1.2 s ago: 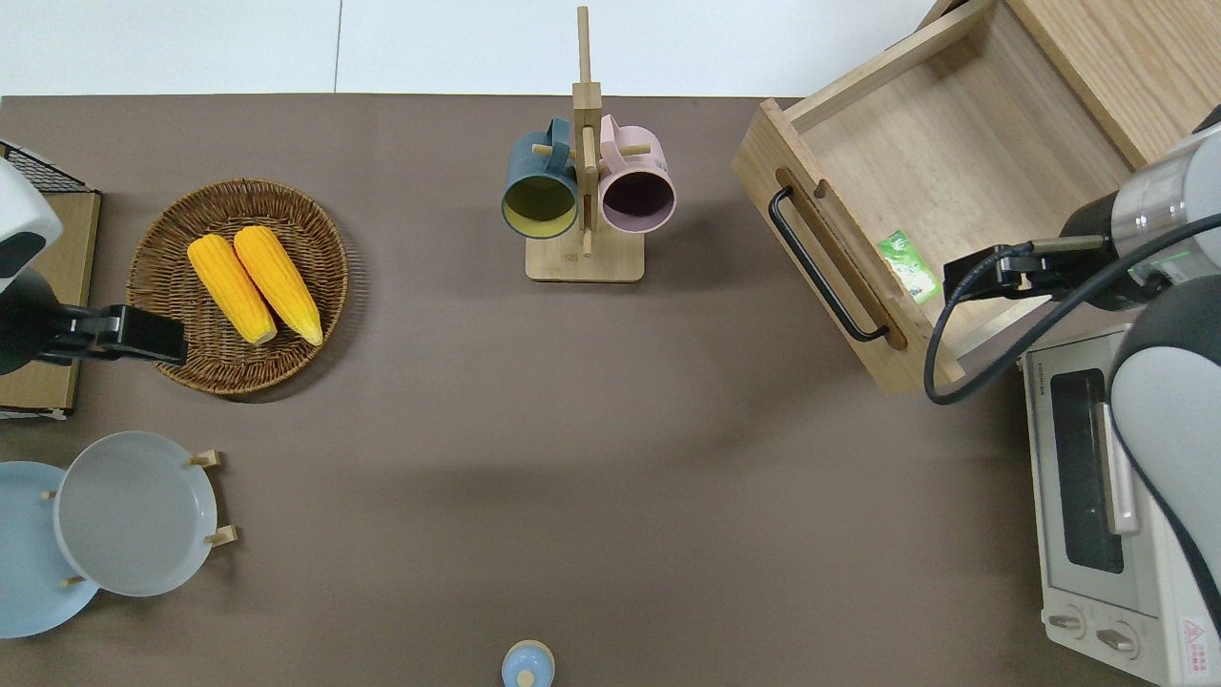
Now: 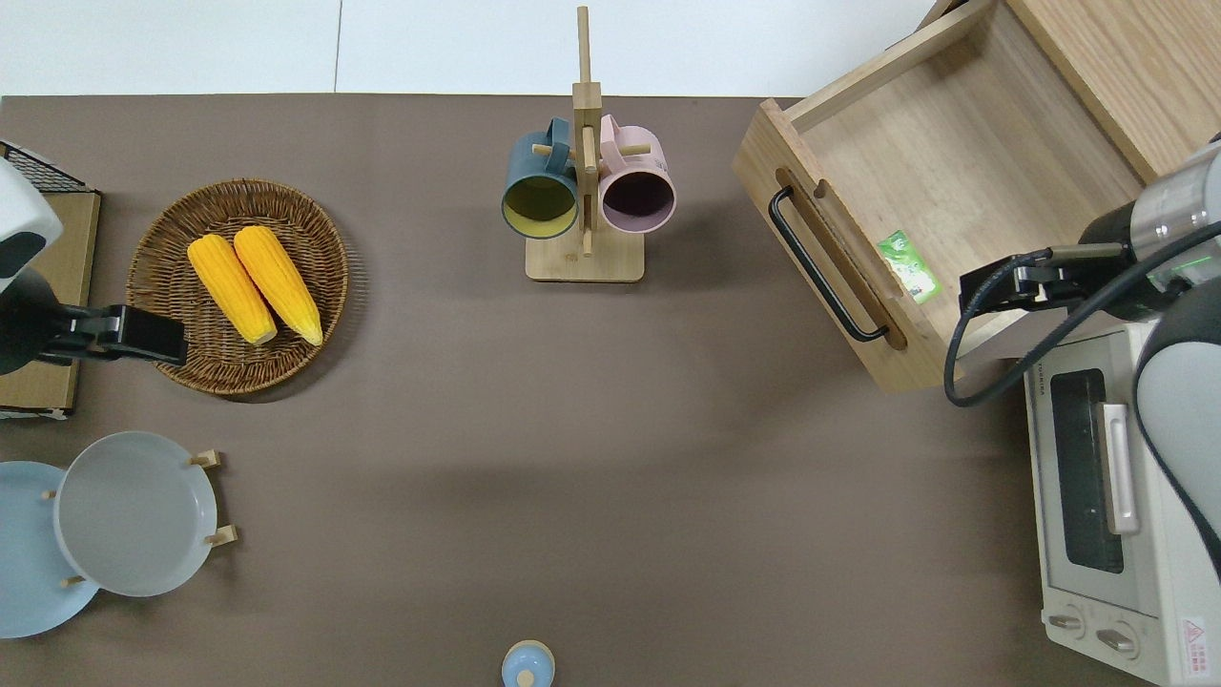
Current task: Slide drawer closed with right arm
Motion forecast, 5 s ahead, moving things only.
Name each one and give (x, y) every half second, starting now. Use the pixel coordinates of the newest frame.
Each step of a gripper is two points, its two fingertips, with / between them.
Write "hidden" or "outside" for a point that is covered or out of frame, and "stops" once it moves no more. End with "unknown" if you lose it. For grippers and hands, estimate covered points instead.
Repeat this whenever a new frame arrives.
wooden drawer with black handle: (948, 193) (948, 193) (948, 193) (948, 193) (948, 193) (948, 193) (948, 193) (948, 193) (957, 187) (971, 178) (1001, 156)
robot's right gripper: (1074, 305)/(974, 307) (1075, 310)/(976, 312) (1041, 313)/(1005, 314) (1030, 308)/(1029, 309) (1005, 297)/(1004, 297) (870, 327)/(869, 327) (783, 341)/(782, 341) (742, 339)/(742, 338) (744, 316)/(743, 316) (784, 301)/(783, 301) (834, 259)/(833, 258)

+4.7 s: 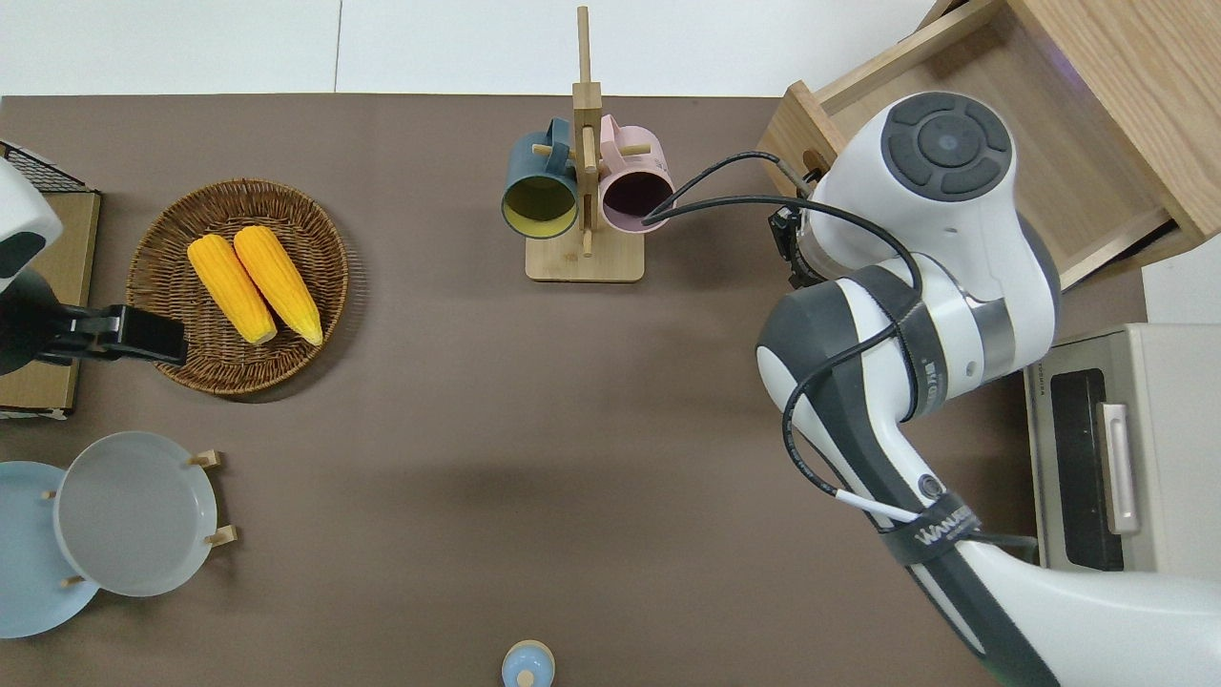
wooden drawer with black handle: (977, 174) (1023, 141) (1069, 109) (1113, 78) (1120, 73) (1127, 68) stops
robot's right gripper: (804, 279)/(803, 278) (859, 248)/(859, 248) (909, 226)/(908, 226) (943, 206)/(943, 205) (982, 196)/(981, 195) (979, 194)/(979, 194) (936, 215)/(935, 214) (864, 286)/(863, 286) (899, 309)/(899, 309) (947, 324)/(946, 324) (990, 324)/(939, 320)

